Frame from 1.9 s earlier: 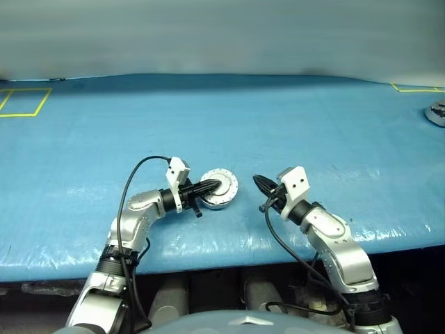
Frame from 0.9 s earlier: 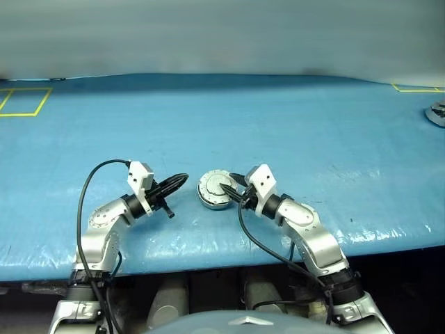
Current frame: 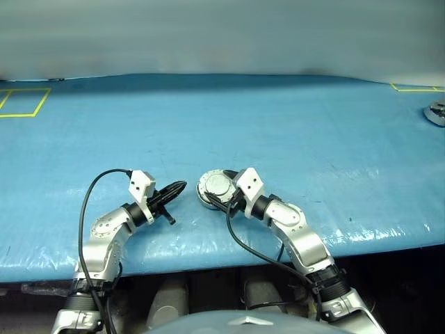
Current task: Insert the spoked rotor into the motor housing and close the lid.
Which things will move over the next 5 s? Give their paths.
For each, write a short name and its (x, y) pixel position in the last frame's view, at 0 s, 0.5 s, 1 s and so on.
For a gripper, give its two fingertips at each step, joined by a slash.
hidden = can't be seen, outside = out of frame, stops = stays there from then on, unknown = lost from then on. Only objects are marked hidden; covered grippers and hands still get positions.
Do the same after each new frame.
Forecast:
left gripper: (186, 182)/(186, 184) (185, 182)/(186, 183) (185, 183)/(186, 185) (185, 182)/(185, 184) (186, 185)/(186, 186) (186, 186)/(187, 188) (192, 186)/(193, 187) (201, 184)/(202, 186) (204, 184)/(205, 186) stops
right gripper: (205, 193)/(223, 171) (205, 189)/(220, 173) (203, 191)/(220, 173) (202, 191)/(219, 173) (202, 191)/(218, 174) (200, 191)/(217, 174) (200, 192)/(217, 174) (202, 192)/(219, 174) (204, 193)/(225, 173) (229, 184)/(246, 182) (228, 189)/(232, 196)

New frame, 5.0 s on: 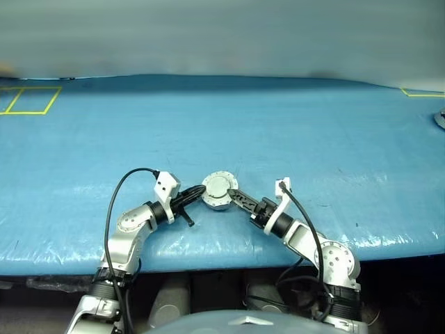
round silver motor housing with lid: (220, 191) (220, 187) (228, 170) (228, 155) (211, 156) (211, 159) (202, 161) (152, 154) (116, 160) (112, 162) (107, 165)
left gripper: (205, 185)/(206, 187) (205, 183)/(206, 186) (204, 172)/(210, 173) (205, 165)/(215, 163) (210, 159)/(215, 152) (208, 157)/(213, 148) (200, 158)/(204, 150) (151, 154)/(153, 144) (112, 159)/(115, 147) (54, 148)/(71, 125) (177, 159)/(200, 173)
right gripper: (228, 189)/(232, 196) (231, 189)/(234, 195) (240, 173)/(242, 181) (241, 161)/(243, 168) (226, 163)/(229, 170) (226, 164)/(229, 172) (231, 161)/(233, 168) (251, 147)/(252, 155) (257, 147)/(259, 156) (255, 151)/(257, 161) (269, 164)/(286, 156)

